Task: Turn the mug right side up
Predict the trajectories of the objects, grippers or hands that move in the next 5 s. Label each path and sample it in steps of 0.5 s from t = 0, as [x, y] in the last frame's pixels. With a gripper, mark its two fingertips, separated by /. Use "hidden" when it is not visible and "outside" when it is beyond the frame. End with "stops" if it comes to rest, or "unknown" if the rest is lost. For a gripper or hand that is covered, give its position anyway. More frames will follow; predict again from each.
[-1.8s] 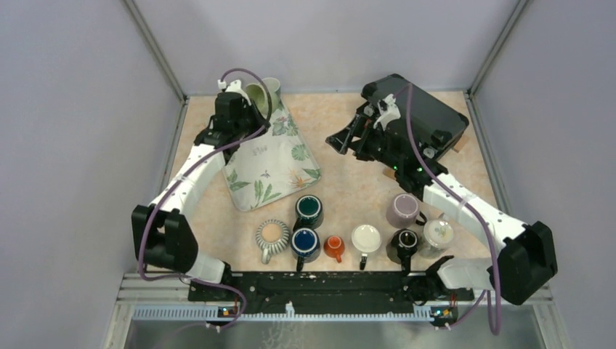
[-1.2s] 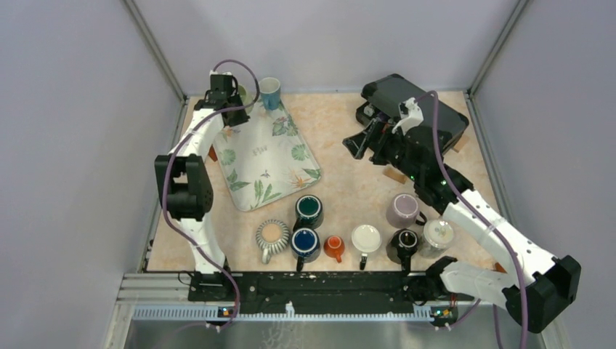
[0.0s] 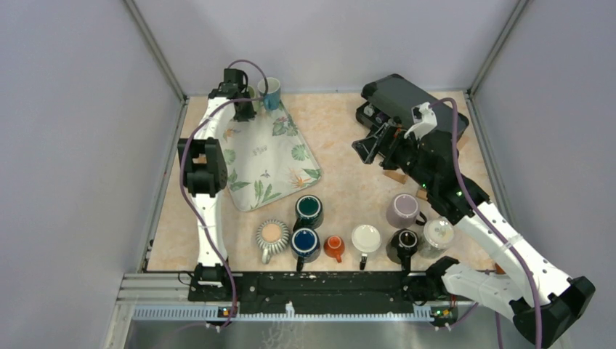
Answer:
mauve mug: [404, 210] [404, 210] [404, 210] [404, 210] [404, 210] [404, 211] [399, 210] [391, 207] [360, 186] [357, 182] [352, 178]
robot's left gripper: [249, 120]/[252, 119] [250, 119]/[253, 118] [250, 111]/[255, 109] [241, 108]/[259, 103] [259, 134]/[283, 129] [284, 159]/[306, 159] [288, 163]/[308, 165] stops
robot's right gripper: [354, 143]/[377, 146] [354, 143]/[377, 146] [353, 143]/[376, 146] [347, 154]/[372, 156] [349, 171]/[376, 172] [373, 183]/[403, 189] [393, 196]/[421, 208] [380, 196]/[407, 208] [346, 184]/[372, 191] [356, 196]/[381, 192] [348, 186]/[361, 184]

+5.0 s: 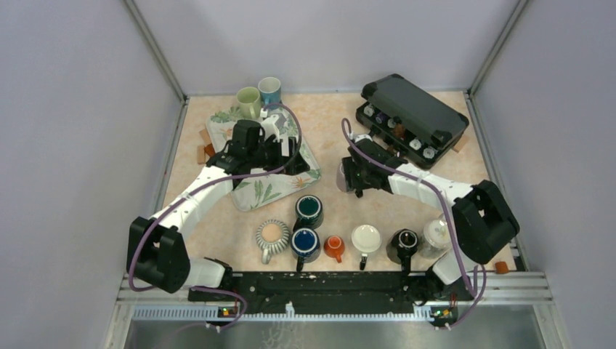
mauve mug: [351, 177] [347, 175] [345, 174] [344, 173] [344, 173] [343, 172] [340, 166] [330, 143] [314, 119] [302, 108] [300, 110]
robot's left gripper: [289, 165]/[309, 167] [289, 164]/[308, 167] [288, 164]/[308, 166] [288, 164]/[308, 166] [289, 165]/[308, 167] [290, 166]/[309, 167] [297, 167]/[313, 163] [298, 158]/[311, 151] [297, 149]/[303, 142] [301, 139]/[301, 132] [307, 137]/[307, 133]
robot's right gripper: [347, 185]/[360, 183] [344, 185]/[353, 183] [343, 183]/[351, 181] [343, 182]/[350, 180] [344, 182]/[350, 181] [345, 180]/[346, 179] [342, 178]/[344, 178] [335, 156]/[337, 156] [317, 130]/[318, 130] [305, 125]/[306, 126] [304, 128]/[305, 128]

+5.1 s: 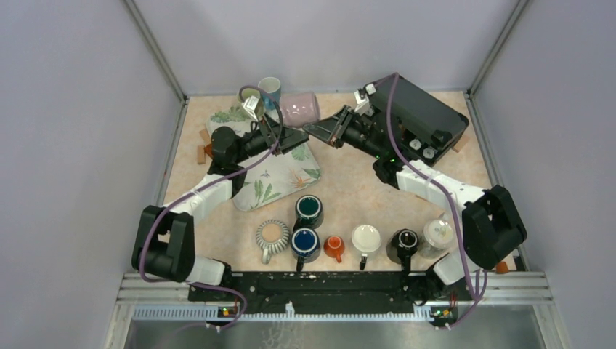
mauve mug: [299, 110] [300, 110] [299, 116] [264, 110] [235, 108] [223, 107] [224, 108] stops
robot's left gripper: [308, 136]/[308, 133] [308, 134]/[308, 133] [306, 139]/[307, 137] [269, 133]/[272, 132] [236, 131]/[240, 129] [227, 123]/[231, 122] [229, 126]/[233, 124] [231, 130]/[235, 128] [232, 130]/[236, 129] [226, 127]/[241, 122] [220, 115]/[243, 106]
robot's right gripper: [304, 127]/[305, 128] [305, 127]/[306, 128] [305, 130]/[315, 136] [320, 137]/[338, 141] [331, 145]/[352, 146] [343, 148]/[366, 147] [344, 149]/[368, 148] [344, 149]/[367, 149] [344, 150]/[367, 150] stops

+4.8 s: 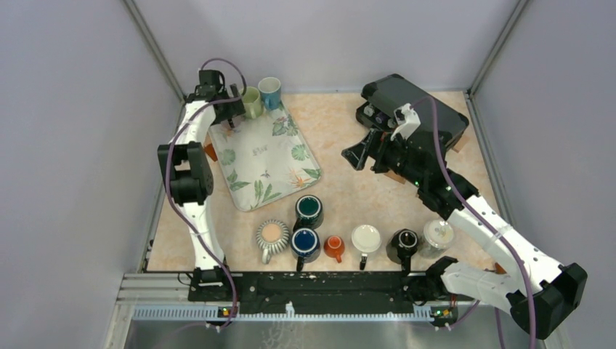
dark teal mug: [308, 210] [308, 210] [308, 210] [308, 211] [309, 212] [317, 211] [337, 205] [350, 201] [349, 201] [344, 200] [340, 200]
robot's left gripper: [221, 122]/[243, 114] [243, 116]/[267, 109] [282, 164]/[306, 166] [296, 195]/[320, 203] [291, 214]/[316, 223] [304, 214]/[328, 222] [335, 196]/[359, 199] [322, 197]/[346, 202] [301, 187]/[325, 188] [296, 182]/[319, 183] [290, 182]/[313, 183]
robot's right gripper: [343, 151]/[366, 151] [354, 160]/[380, 163] [359, 169]/[386, 173] [359, 172]/[386, 176] [359, 173]/[386, 177] [359, 175]/[385, 178] [360, 177]/[387, 180] [356, 185]/[382, 190] [340, 197]/[364, 203] [333, 179]/[357, 186] [329, 189]/[356, 193]

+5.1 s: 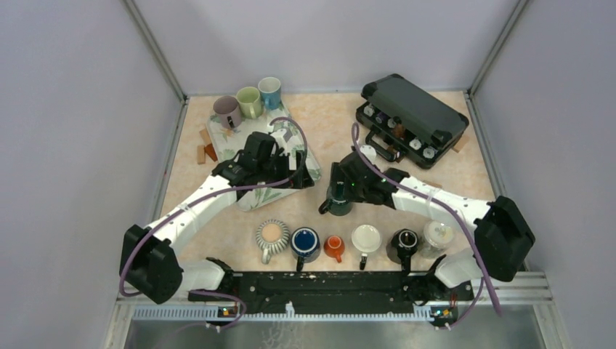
dark teal mug: [340, 200] [339, 199] [339, 199] [347, 198] [356, 192] [353, 177] [353, 176] [354, 176] [354, 176] [350, 171] [337, 153]
robot's left gripper: [290, 183]/[313, 183] [289, 183]/[310, 184] [287, 182]/[308, 183] [286, 184]/[307, 185] [288, 184]/[308, 185] [290, 185]/[309, 186] [290, 185]/[310, 186] [290, 185]/[310, 186] [291, 186]/[311, 187] [298, 189]/[316, 186] [303, 179]/[318, 173]
robot's right gripper: [330, 192]/[357, 195] [326, 201]/[354, 206] [323, 198]/[350, 206] [332, 201]/[359, 207] [349, 198]/[368, 202] [343, 183]/[355, 183] [348, 186]/[355, 186] [351, 188]/[359, 188] [352, 185]/[357, 185] [352, 184]/[355, 184] [338, 167]/[341, 167]

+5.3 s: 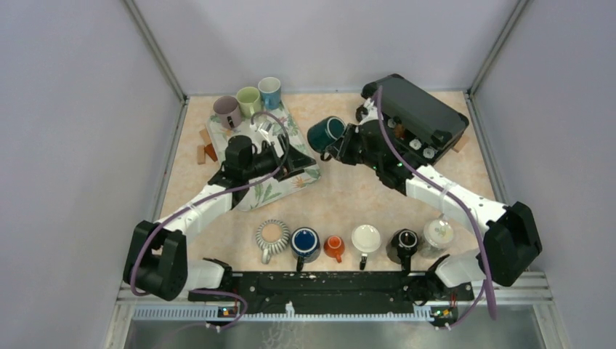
dark teal mug: [326, 135] [311, 122] [307, 119] [307, 119] [306, 118] [307, 124] [292, 112] [280, 110] [275, 114] stops
robot's left gripper: [304, 169]/[315, 161] [310, 151]/[312, 144] [312, 147]/[311, 142] [313, 144]/[312, 141] [312, 142]/[312, 140] [311, 146]/[312, 145] [295, 134]/[298, 133] [280, 131]/[284, 130] [273, 125]/[277, 125] stops
robot's right gripper: [328, 148]/[331, 148] [315, 137]/[316, 138] [310, 135]/[311, 136] [311, 136]/[312, 137] [310, 135]/[311, 136] [311, 139]/[317, 143] [320, 146]/[339, 152] [338, 148]/[361, 152] [349, 148]/[374, 152] stops

